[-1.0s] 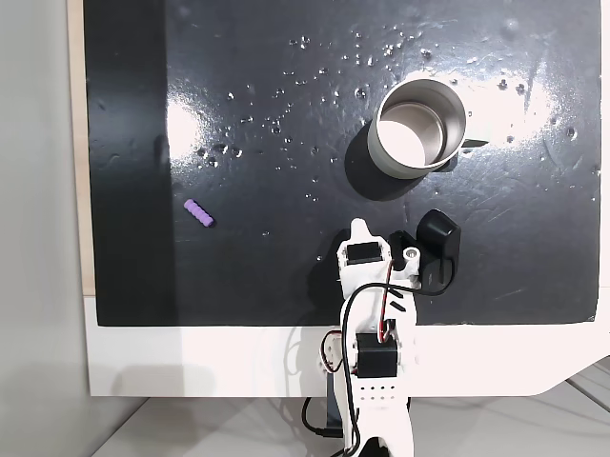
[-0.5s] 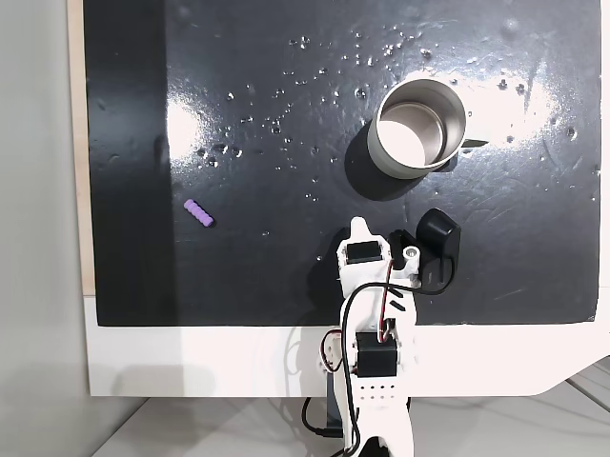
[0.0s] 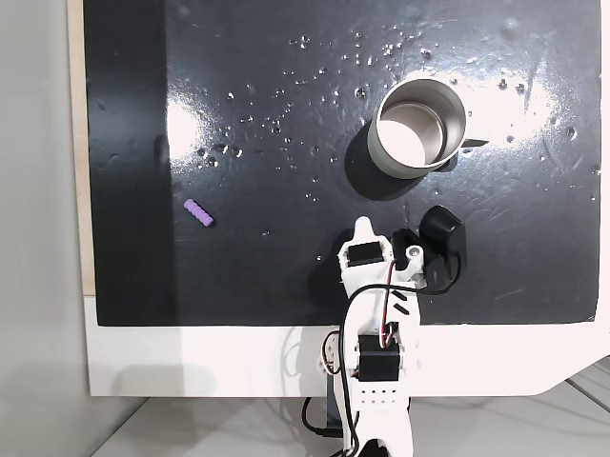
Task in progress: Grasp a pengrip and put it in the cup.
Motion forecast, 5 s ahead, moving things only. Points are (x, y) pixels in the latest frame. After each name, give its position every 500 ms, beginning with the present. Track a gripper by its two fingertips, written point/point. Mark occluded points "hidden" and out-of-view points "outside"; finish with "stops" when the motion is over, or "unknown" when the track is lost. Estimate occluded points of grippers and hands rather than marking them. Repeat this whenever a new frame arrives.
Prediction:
gripper: (372, 220)/(372, 220) (333, 217)/(332, 217) (282, 177)/(282, 177) (222, 170)/(222, 170) (210, 192)/(187, 209) (212, 193)/(180, 222) (210, 197)/(179, 228) (207, 199)/(205, 201) (221, 178)/(220, 178) (283, 140)/(282, 140) (375, 118)/(374, 118)

